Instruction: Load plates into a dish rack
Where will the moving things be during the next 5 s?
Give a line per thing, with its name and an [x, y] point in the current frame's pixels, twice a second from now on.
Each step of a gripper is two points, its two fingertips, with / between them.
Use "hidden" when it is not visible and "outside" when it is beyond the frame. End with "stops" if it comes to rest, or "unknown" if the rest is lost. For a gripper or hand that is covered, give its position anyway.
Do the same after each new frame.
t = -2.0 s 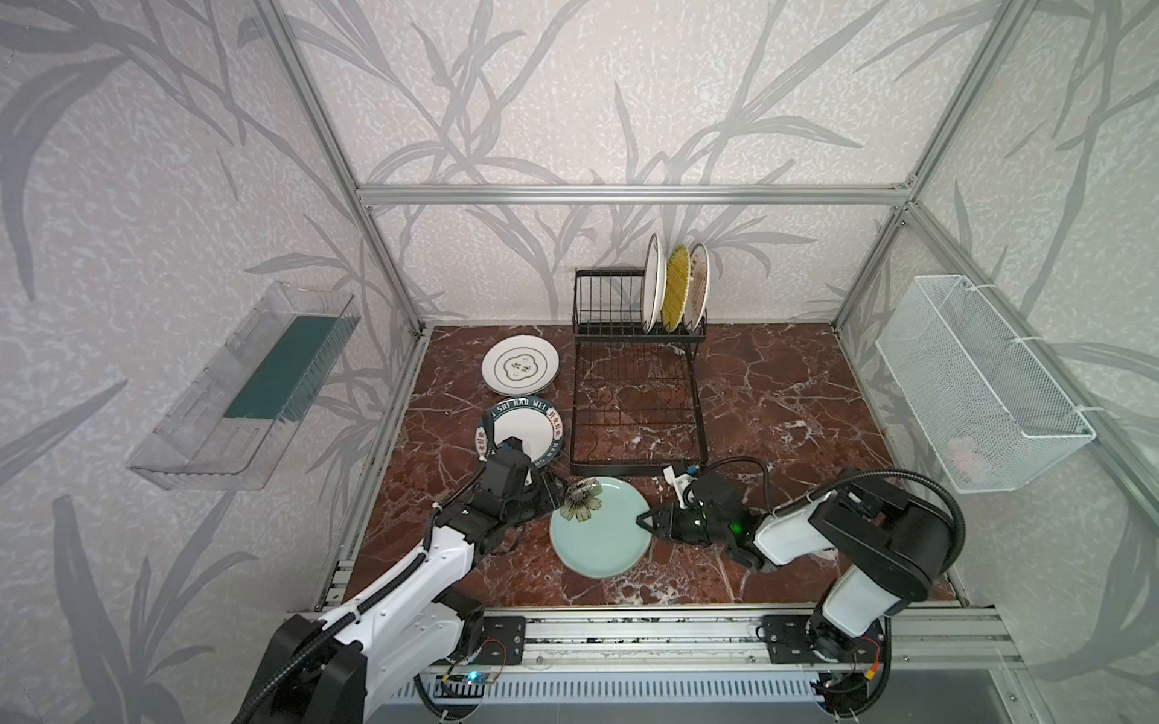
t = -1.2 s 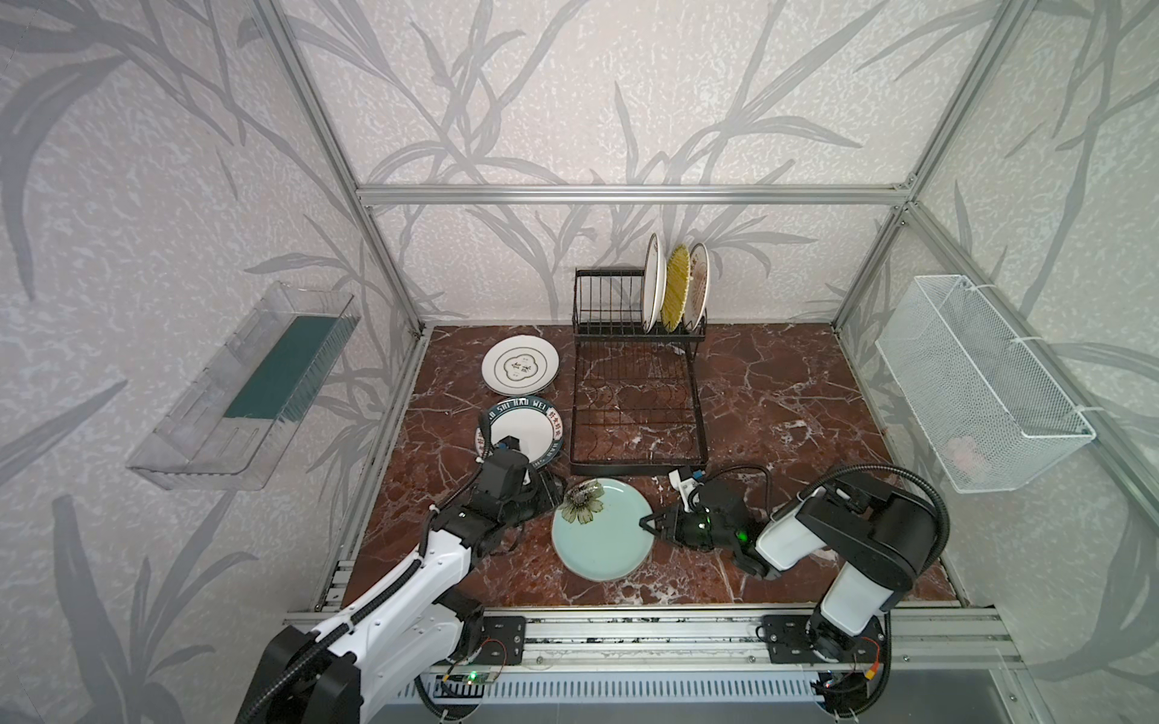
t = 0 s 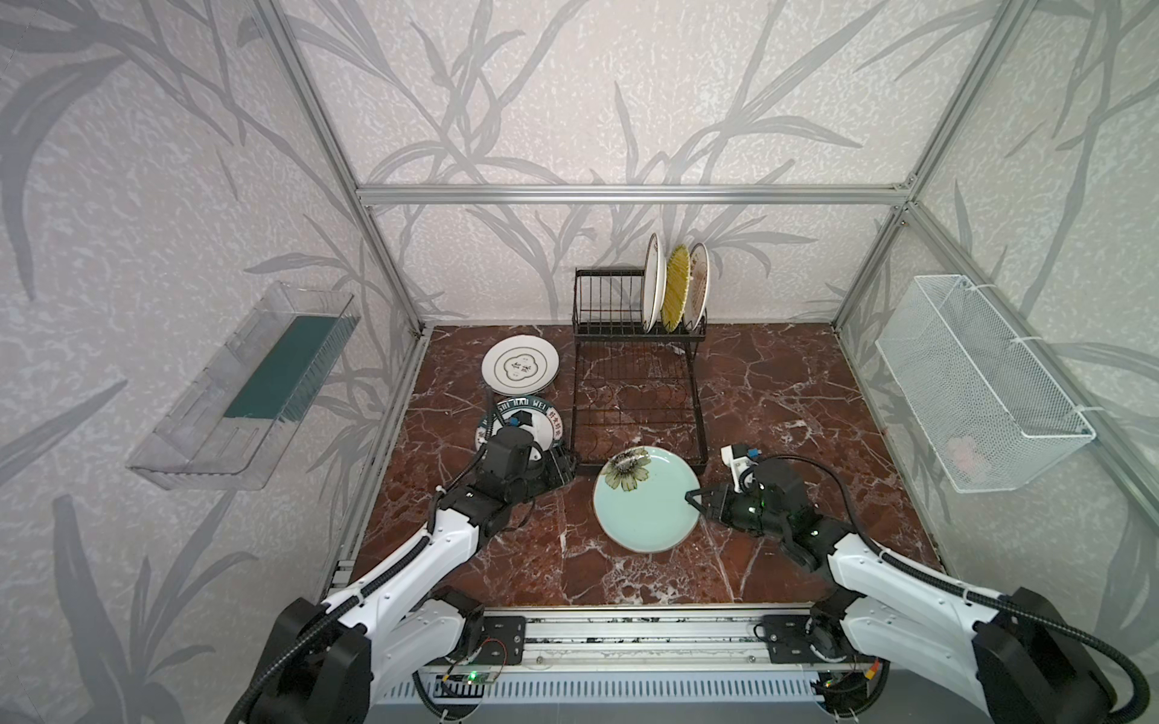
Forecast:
mint green flower plate: [646, 500] [640, 481] [634, 461] [632, 457] [632, 454] [633, 450] [632, 446] [630, 441] [630, 436] stops
robot's left gripper: [564, 464]/[581, 457] [578, 459]/[593, 453] [589, 455]/[602, 450] [595, 453]/[602, 451] [597, 451]/[600, 450] [599, 446]/[600, 446] [599, 440]/[599, 440] [597, 439]/[597, 439] [597, 435]/[598, 434] stops
robot's right gripper: [686, 496]/[688, 497] [680, 478]/[681, 479] [673, 462]/[674, 462] [669, 453]/[670, 453] [670, 451]/[671, 452] [670, 448]/[673, 450] [667, 436]/[672, 441] [657, 437]/[662, 443] [647, 437]/[652, 443] [647, 435]/[648, 438] [646, 432]/[647, 434]

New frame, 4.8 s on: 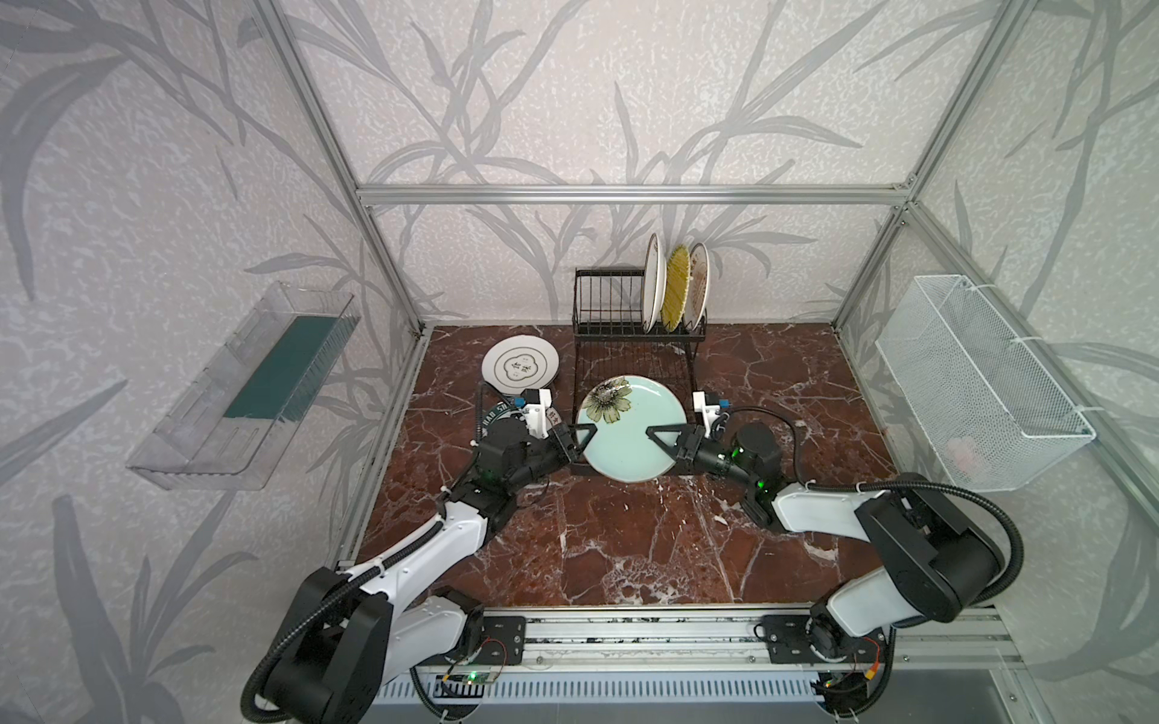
mint green flower plate: [630, 429] [629, 431] [629, 432] [630, 416] [632, 388] [632, 348] [626, 304] [614, 272] [593, 259] [602, 270] [616, 279]
robot's left gripper: [596, 430]/[596, 429] [592, 434]/[594, 433] [582, 445]/[591, 443] [574, 446]/[584, 444] [572, 448]/[582, 446] [571, 451]/[580, 450] [567, 452]/[577, 451] [565, 461]/[574, 460] stops
robot's right gripper: [646, 432]/[647, 434] [645, 432]/[646, 435] [643, 437]/[646, 439] [648, 424]/[651, 425] [649, 404]/[653, 405] [651, 348]/[657, 347] [642, 304]/[648, 304] [629, 274]/[638, 274] [604, 256]/[614, 255] [614, 261]/[624, 261] [621, 268]/[630, 268]

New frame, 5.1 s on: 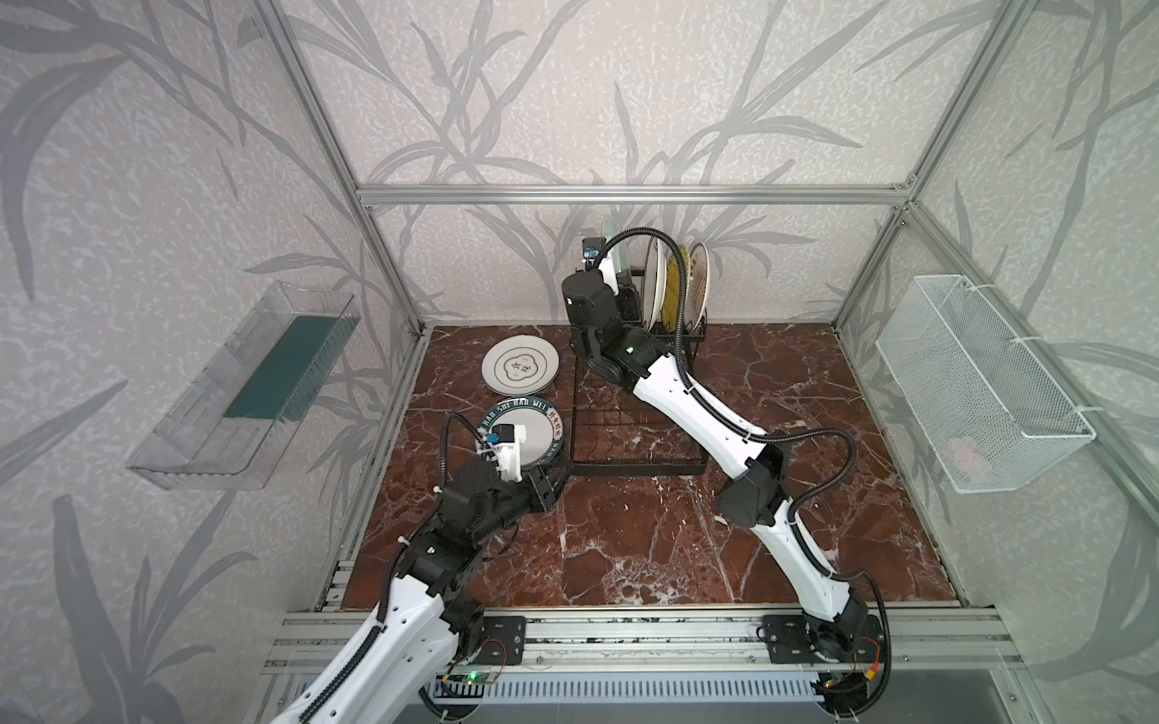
robot's right gripper: [622, 270]/[630, 269] [628, 269]/[637, 269] [624, 276]/[632, 276] [626, 281]/[634, 281] [626, 284]/[634, 285] [613, 275]/[641, 277] [614, 272]/[642, 274] [618, 261]/[647, 263] [622, 262]/[650, 263] [629, 258]/[658, 258] [631, 260]/[660, 260]

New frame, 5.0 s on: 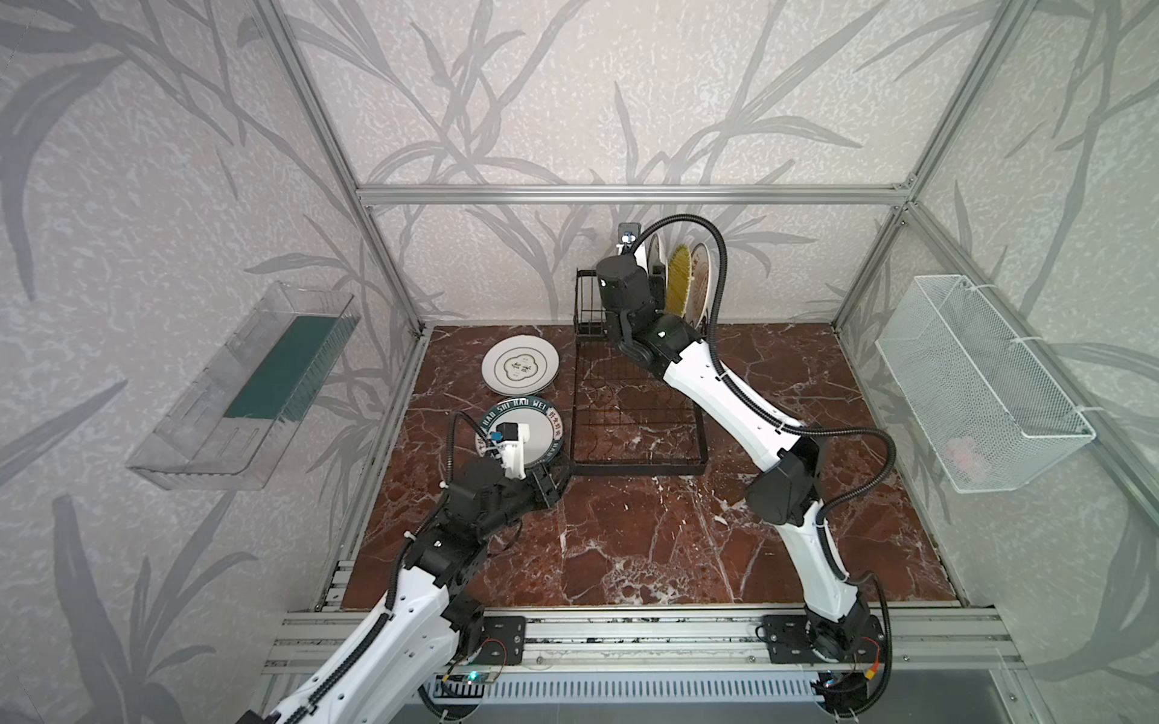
robot's left gripper: [568, 466]/[576, 464] [567, 468]/[575, 466] [558, 465]/[569, 462] [558, 446]/[570, 444] [568, 448]/[577, 447] [581, 446]/[589, 444] [606, 445]/[615, 443] [562, 421]/[578, 417] [488, 435]/[509, 423] [462, 464]/[479, 449] [473, 464]/[486, 450]
robot's right gripper: [631, 260]/[660, 260] [628, 258]/[657, 258] [640, 263]/[670, 261] [692, 310]/[722, 307] [728, 390]/[753, 389] [756, 401]/[779, 404] [751, 407]/[774, 410] [742, 407]/[763, 409] stops

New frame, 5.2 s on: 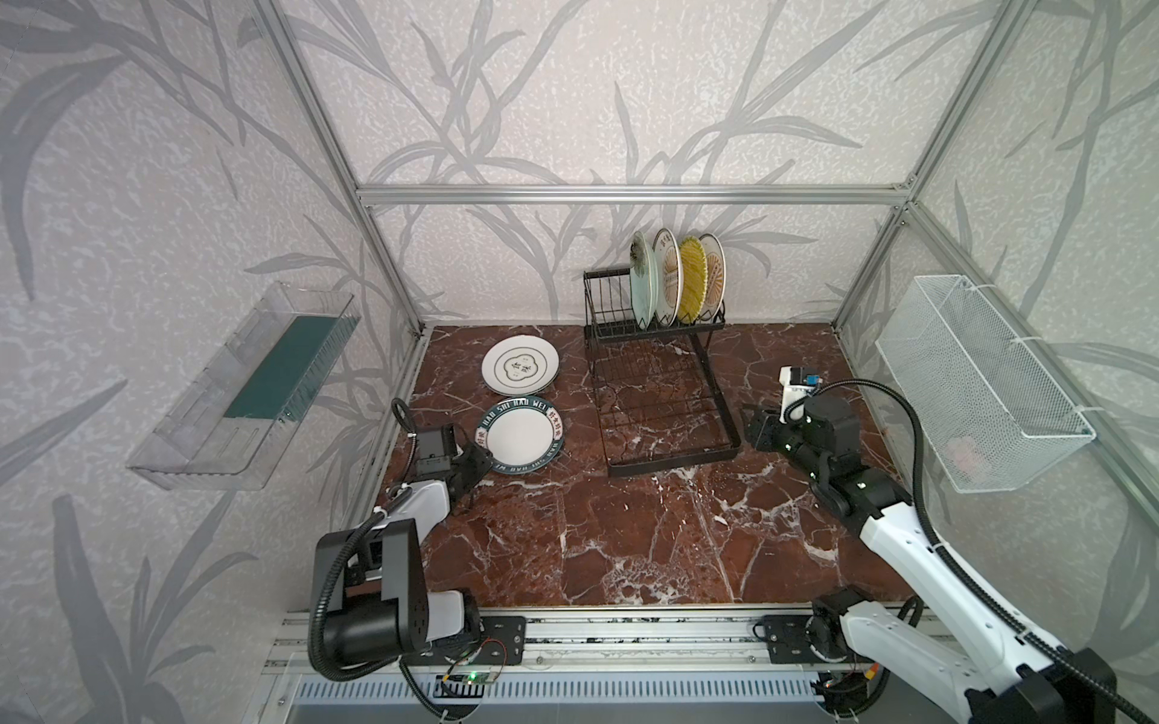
white plate with teal lettered rim: [520, 433] [520, 433] [520, 432] [521, 431] [521, 432] [522, 429] [527, 422] [540, 416] [567, 416] [595, 416] [618, 417]
robot's left gripper: [477, 466]/[489, 453] [487, 466]/[495, 457] [491, 463]/[494, 458] [491, 457]/[492, 455] [490, 450]/[490, 450] [490, 445]/[490, 445] [494, 438]/[494, 438] [504, 433]/[504, 433] [527, 428]/[527, 428] [556, 422]/[556, 422] [577, 427]/[577, 427]
robot's right gripper: [741, 407]/[762, 408] [741, 406]/[762, 408] [741, 406]/[762, 408] [741, 406]/[763, 408] [743, 406]/[764, 408] [740, 408]/[760, 409] [729, 404]/[747, 406] [697, 410]/[713, 411] [670, 412]/[685, 412] [654, 415]/[670, 416] [652, 412]/[661, 413]

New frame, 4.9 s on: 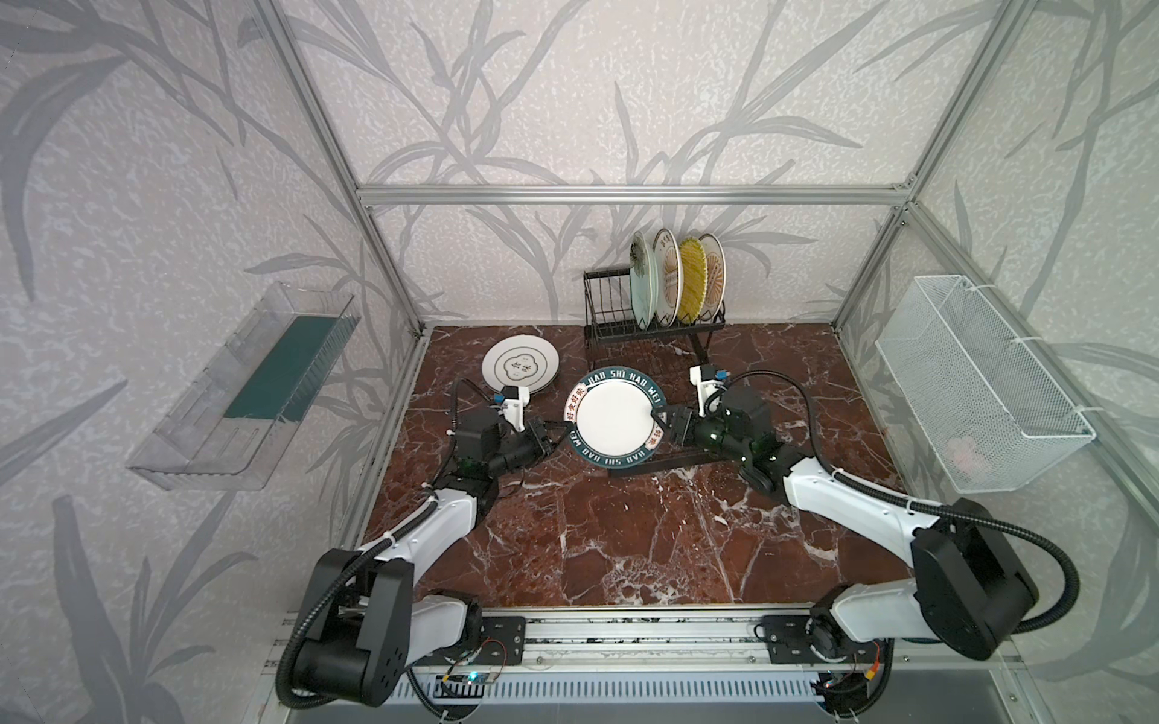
white plate with teal lettered rim: [616, 418] [625, 412] [626, 412] [621, 418] [617, 424] [617, 423] [613, 414] [609, 406] [606, 407] [645, 399] [690, 384]
robot's left gripper: [573, 426]/[573, 426] [586, 422]/[586, 422] [584, 424]/[586, 423] [579, 421]/[588, 416] [582, 419]/[586, 417] [585, 413]/[586, 413] [578, 404]/[578, 404] [574, 399]/[574, 399] [565, 404]/[568, 403] [557, 414]/[566, 410] [576, 436]/[586, 433]
robot's right gripper: [651, 412]/[662, 414] [657, 409]/[660, 410] [656, 406]/[658, 406] [648, 415]/[650, 415] [644, 415]/[646, 415] [647, 411]/[649, 411] [636, 411]/[641, 412] [633, 404]/[635, 405] [629, 405]/[631, 405] [664, 402]/[666, 403] [729, 393]/[731, 393]

